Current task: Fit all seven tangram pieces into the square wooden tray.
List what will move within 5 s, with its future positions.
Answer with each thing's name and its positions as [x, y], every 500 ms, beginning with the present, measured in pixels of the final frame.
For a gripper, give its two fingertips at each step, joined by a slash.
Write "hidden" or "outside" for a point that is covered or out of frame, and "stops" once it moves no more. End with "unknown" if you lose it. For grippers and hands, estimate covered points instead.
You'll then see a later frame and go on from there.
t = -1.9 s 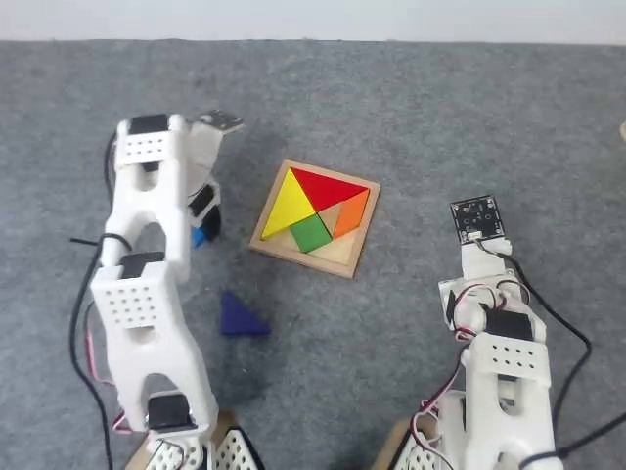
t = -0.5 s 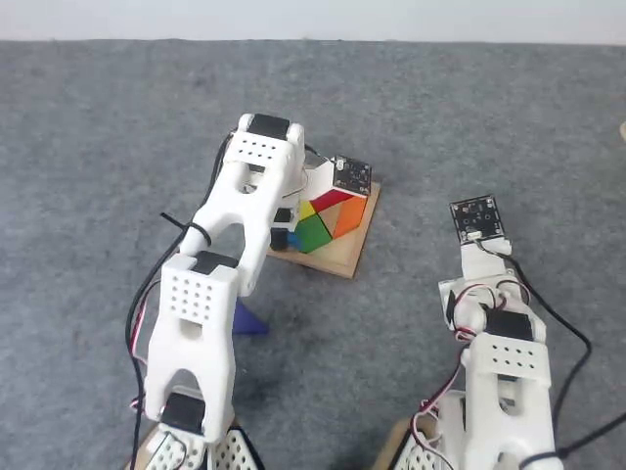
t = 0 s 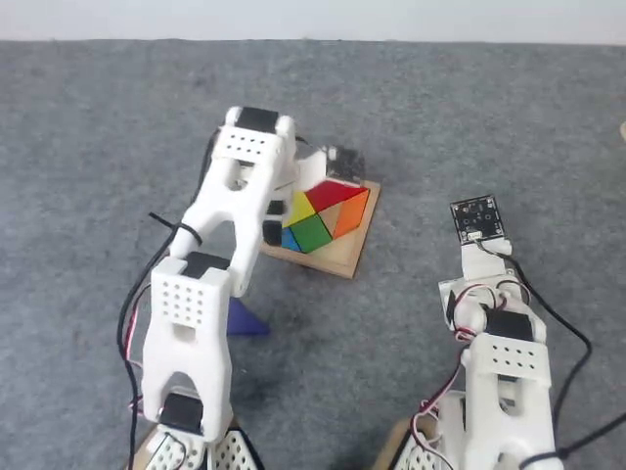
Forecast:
left gripper: [275, 221]/[274, 244] [216, 180]/[237, 193] [143, 223]/[172, 234] [77, 248]/[110, 248] [3, 235]/[25, 228] [0, 228]/[9, 218] outside outside outside outside outside
right gripper: [473, 290]/[458, 295] [469, 291]/[452, 297] [422, 289]/[404, 301] [327, 286]/[309, 305] [263, 292]/[245, 314] [246, 303]/[226, 327] [245, 306]/[225, 330] [245, 308]/[226, 331] [242, 309]/[227, 328] [241, 306]/[227, 323] [254, 298]/[238, 312]

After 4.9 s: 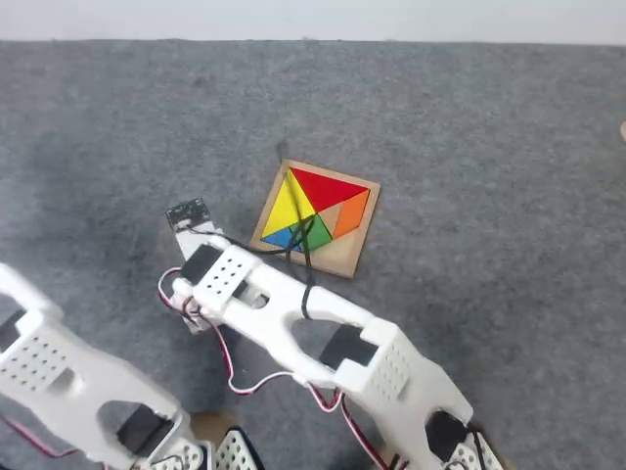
purple triangle: hidden [267, 303] [271, 290] [280, 293] [285, 295] hidden hidden hidden hidden hidden hidden
right gripper: [248, 301]/[233, 315] [276, 289]/[256, 301] [280, 271]/[257, 280] [286, 275]/[262, 286] [290, 277]/[266, 290] [293, 278]/[269, 293] [295, 279]/[271, 297] [298, 281]/[276, 301] [303, 289]/[283, 309] [303, 291]/[285, 309] [297, 288]/[275, 303]

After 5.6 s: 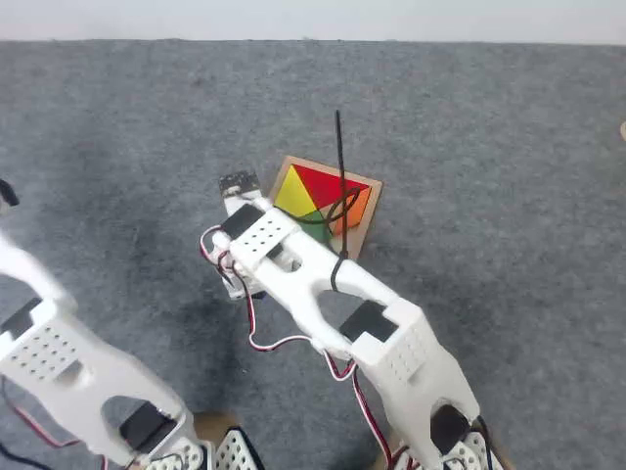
purple triangle: hidden hidden hidden hidden [325, 249] [331, 241] [332, 240] [332, 238] [332, 239] [328, 246] [329, 247]
right gripper: [290, 285]/[263, 296] [289, 281]/[266, 292] [297, 269]/[285, 281] [311, 252]/[315, 267] [323, 237]/[340, 255] [327, 231]/[344, 251] [327, 230]/[343, 251] [327, 227]/[335, 250] [327, 226]/[329, 250] [331, 226]/[331, 248] [334, 224]/[333, 244]

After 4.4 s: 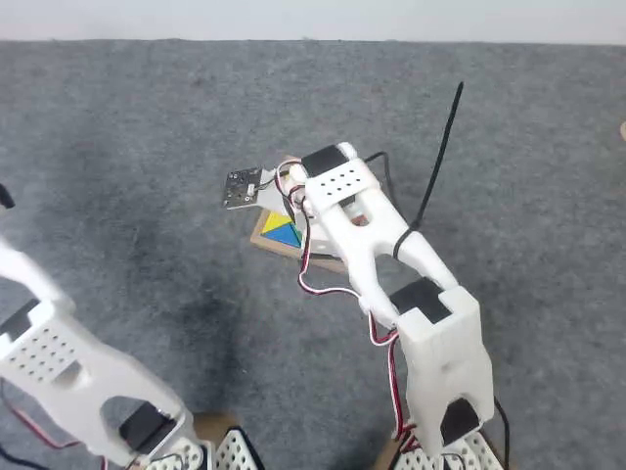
purple triangle: [328, 246] [329, 248] [331, 245] [337, 238] [335, 246] stops
left gripper: [0, 218]/[10, 205] [0, 218]/[10, 205] [0, 218]/[10, 205] [0, 218]/[10, 205] [0, 218]/[10, 205] [35, 218]/[58, 207] [69, 218]/[106, 209] [112, 235]/[154, 227] [150, 256]/[187, 250] [160, 271]/[199, 269] [163, 279]/[202, 281]
right gripper: [331, 226]/[331, 249] [334, 224]/[333, 245] [336, 222]/[335, 243] [347, 214]/[344, 236] [339, 205]/[336, 226] [363, 224]/[355, 245] [388, 244]/[374, 263] [433, 279]/[416, 292] [445, 316]/[427, 327] [461, 315]/[443, 322] [465, 321]/[447, 327]

